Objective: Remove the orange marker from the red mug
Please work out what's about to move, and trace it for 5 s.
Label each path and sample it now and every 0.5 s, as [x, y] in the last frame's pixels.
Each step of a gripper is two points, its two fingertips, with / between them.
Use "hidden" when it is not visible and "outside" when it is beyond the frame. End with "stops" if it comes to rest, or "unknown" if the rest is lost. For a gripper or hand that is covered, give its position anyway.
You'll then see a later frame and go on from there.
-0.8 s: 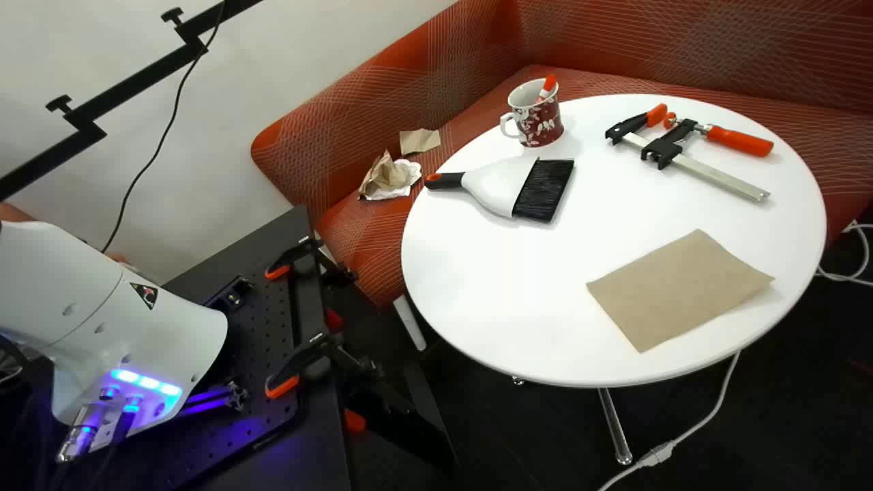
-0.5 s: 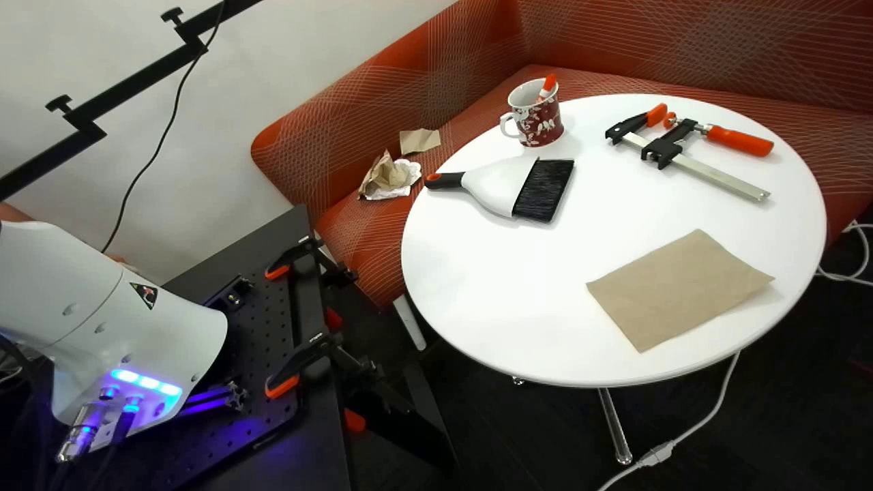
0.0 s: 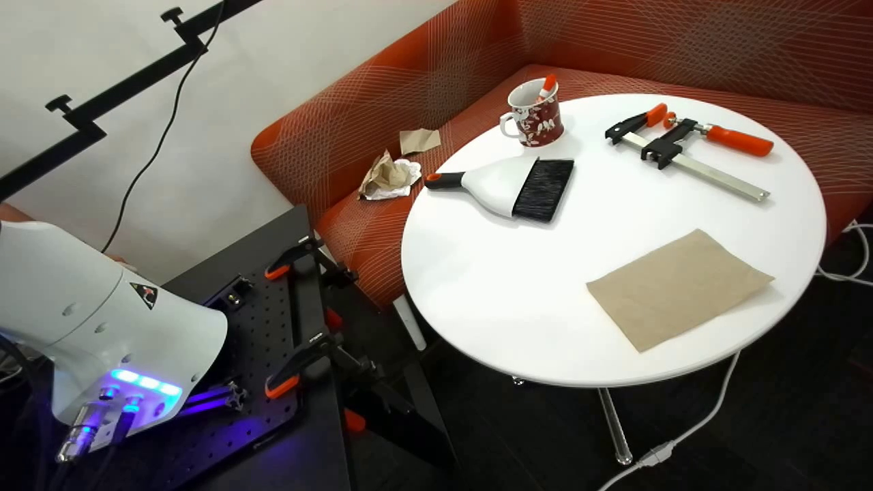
gripper: outside outside outside outside outside [462, 23]/[445, 14] [497, 51]/[479, 41] [512, 67]/[492, 56] [518, 73]/[499, 61] [519, 83]/[506, 75] [526, 86]/[515, 79]

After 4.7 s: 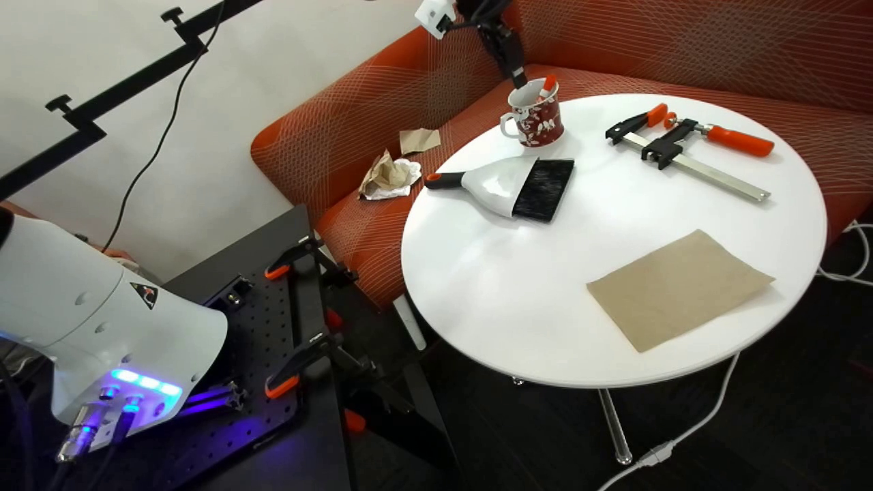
orange marker: [539, 105] [539, 105] [539, 105] [539, 104] [538, 84] [541, 42] [548, 48] [568, 72] [591, 98] [612, 126] [610, 181]
gripper: [522, 84]/[509, 75] [531, 90]/[521, 83] [543, 98]/[533, 91] [546, 101]/[541, 98] [542, 78]/[538, 75] [545, 24]/[542, 21] [554, 35]/[555, 33] [548, 51]/[549, 50] [585, 64]/[585, 62] [621, 120]/[618, 118] [617, 178]/[612, 174]

